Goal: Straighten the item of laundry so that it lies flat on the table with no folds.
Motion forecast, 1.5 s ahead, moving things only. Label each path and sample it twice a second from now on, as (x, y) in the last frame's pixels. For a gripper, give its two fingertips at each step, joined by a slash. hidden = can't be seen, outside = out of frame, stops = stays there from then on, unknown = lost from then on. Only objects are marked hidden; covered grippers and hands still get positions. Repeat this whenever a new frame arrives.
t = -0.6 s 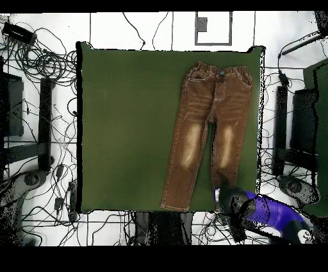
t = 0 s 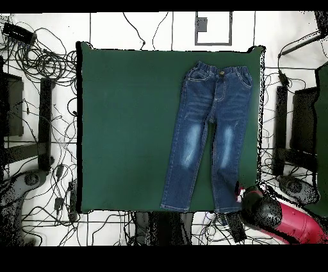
gripper: (241, 184)/(252, 185) (232, 167)/(243, 167) (231, 149)/(242, 150) (234, 144)/(246, 145)

